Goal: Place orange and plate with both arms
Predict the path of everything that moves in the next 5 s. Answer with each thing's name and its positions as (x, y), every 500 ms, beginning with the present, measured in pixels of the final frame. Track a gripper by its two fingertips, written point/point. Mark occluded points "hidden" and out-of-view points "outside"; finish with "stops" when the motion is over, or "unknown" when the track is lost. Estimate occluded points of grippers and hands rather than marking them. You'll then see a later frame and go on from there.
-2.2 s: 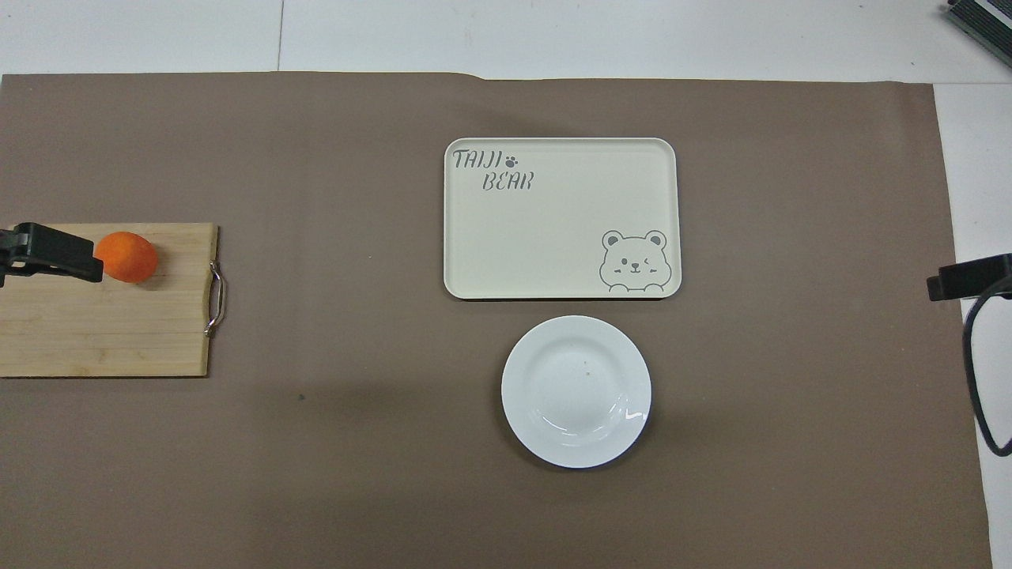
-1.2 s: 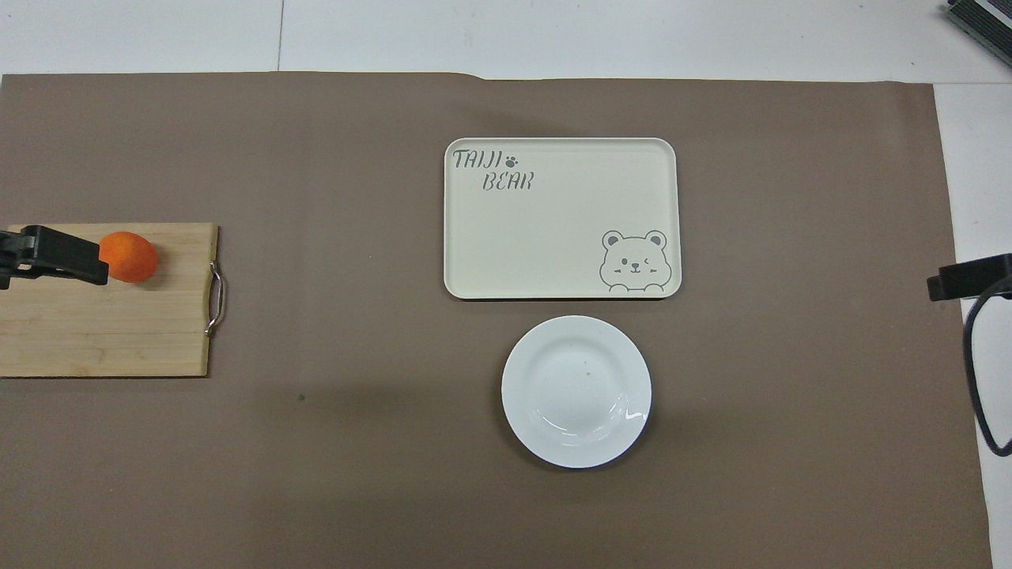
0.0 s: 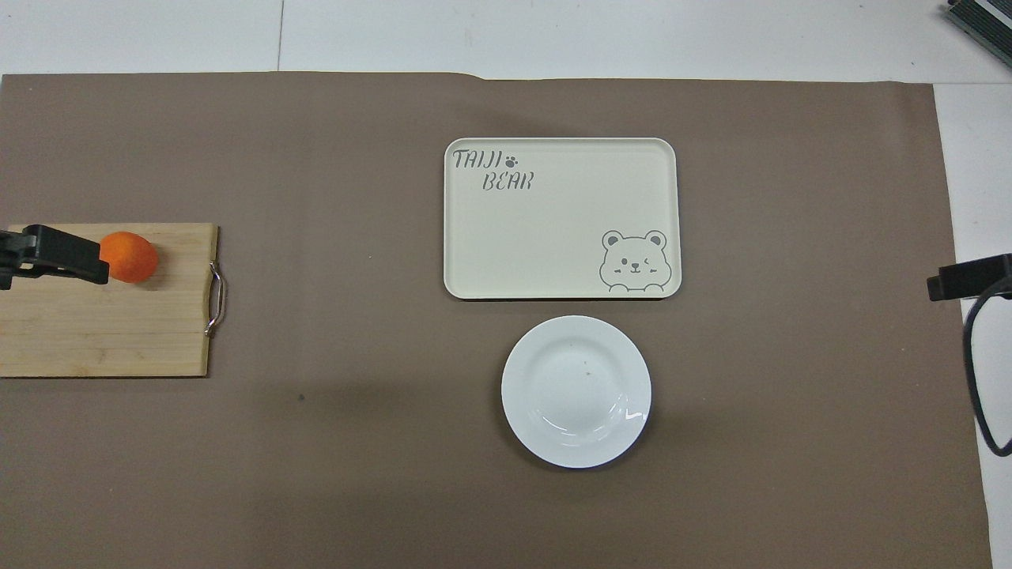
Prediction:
orange: (126, 256) (126, 256) (126, 256) (126, 256) (126, 256) (123, 254) (101, 242) (53, 235) (44, 234) (169, 239) (305, 264)
robot's left gripper: (96, 272)/(3, 278) (79, 266)/outside (89, 257)/(18, 252) (124, 254)/(61, 248) (149, 250)/(91, 244) (158, 258)/(114, 254) (138, 245)/(92, 241) (87, 239)/(32, 233) (88, 239)/(25, 234) (214, 236)/(151, 236) (344, 258)/(283, 263)

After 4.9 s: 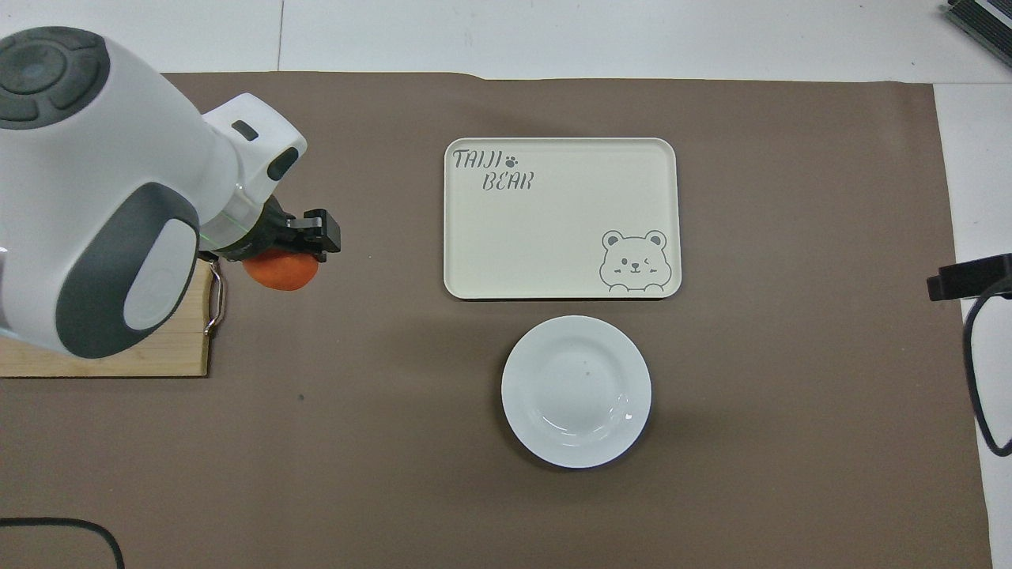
orange: (280, 256) (396, 293) hidden hidden hidden (580, 405) stops
robot's left gripper: (319, 252)/(258, 257) (430, 282)/(373, 290) (536, 321)/(485, 331) (597, 379)/(550, 388) (610, 390)/(559, 400) (559, 323)/(496, 339) (423, 244)/(356, 255) (272, 224)/(199, 223) (195, 235)/(117, 232) (183, 238)/(103, 234) (102, 257)/(14, 254)

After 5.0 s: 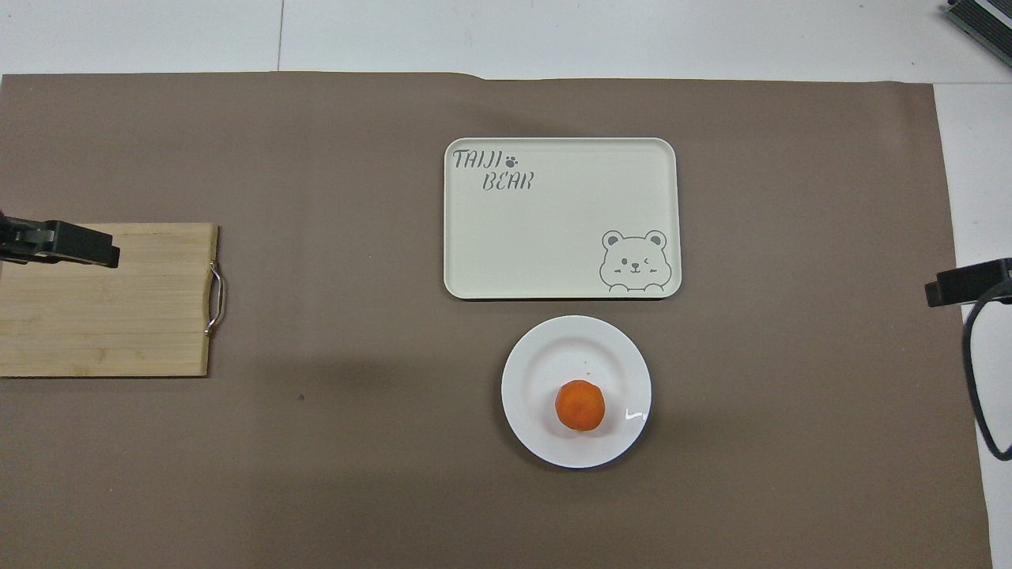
robot's left gripper: (106, 256)/(19, 253) (84, 266)/outside (107, 262)/(14, 256) stops
robot's right gripper: outside/(936, 294) outside/(922, 286) (983, 297)/(896, 296) (855, 297)/(796, 295) (743, 336)/(704, 336) (683, 365)/(650, 368) (652, 385)/(625, 388) (648, 396)/(621, 398) (631, 400)/(625, 401) (628, 399)/(626, 399) (635, 397)/(634, 397)

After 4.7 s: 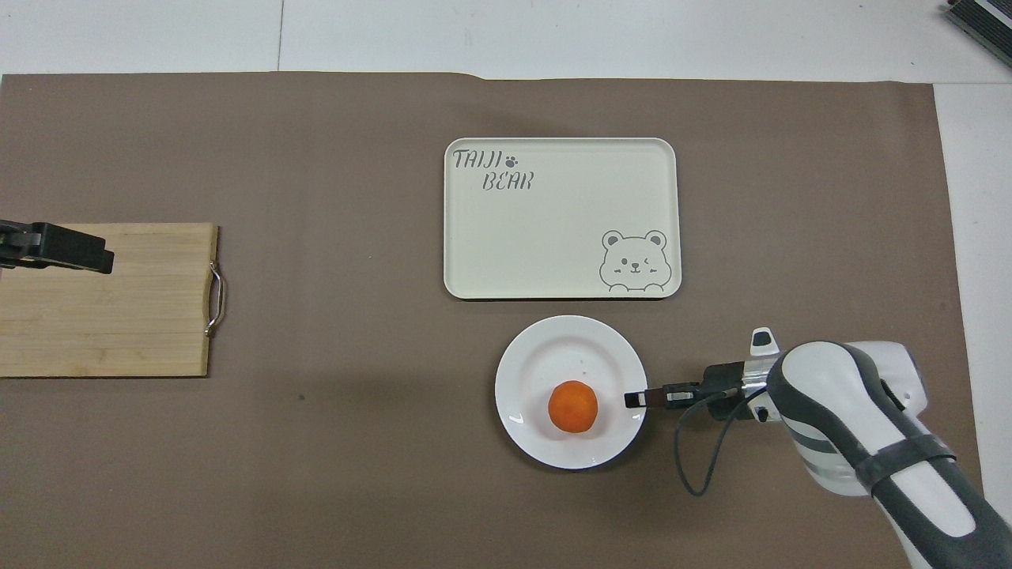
orange: (572, 406) (581, 379) (582, 321) (574, 250) (555, 212) (550, 214) (555, 217) (558, 222) stops
white round plate: (571, 392) (578, 364) (581, 308) (574, 238) (555, 206) (552, 207) (556, 212) stops
robot's right gripper: (628, 399)/(626, 400) (639, 386)/(638, 386) (640, 321)/(639, 320) (634, 263)/(633, 262) (611, 231)/(609, 230) (605, 231)/(604, 229) (607, 238)/(605, 237) (611, 240)/(605, 234) (630, 244)/(609, 225) (675, 234)/(645, 218) (757, 226)/(708, 215)

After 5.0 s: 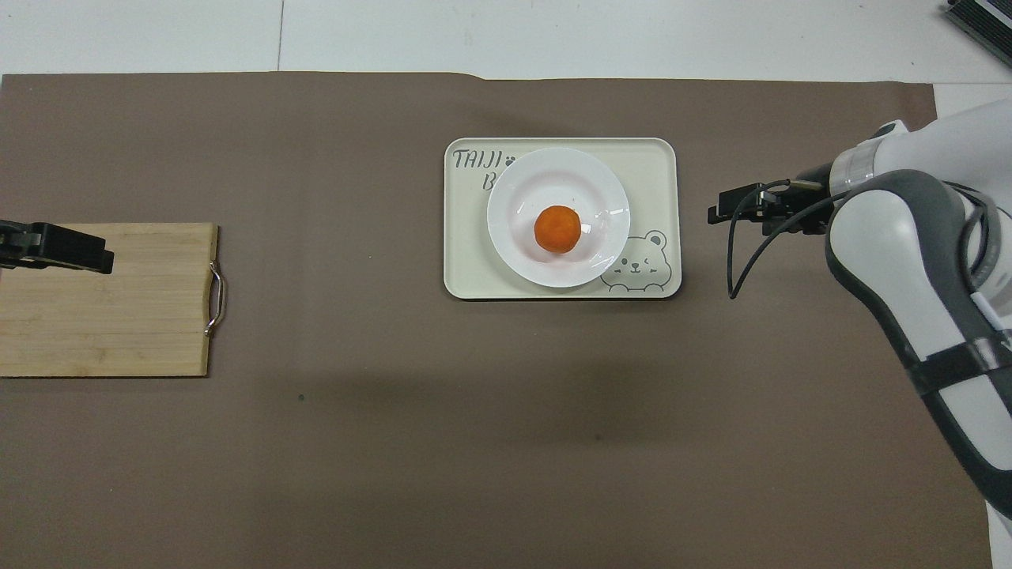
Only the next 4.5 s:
robot's right gripper: (764, 227)/(713, 216) (842, 247)/(780, 238) (909, 268)/(836, 260) (973, 278)/(889, 275) (970, 280)/(885, 278) (972, 283)/(886, 281) (974, 286)/(888, 284) (976, 285)/(890, 283) stops

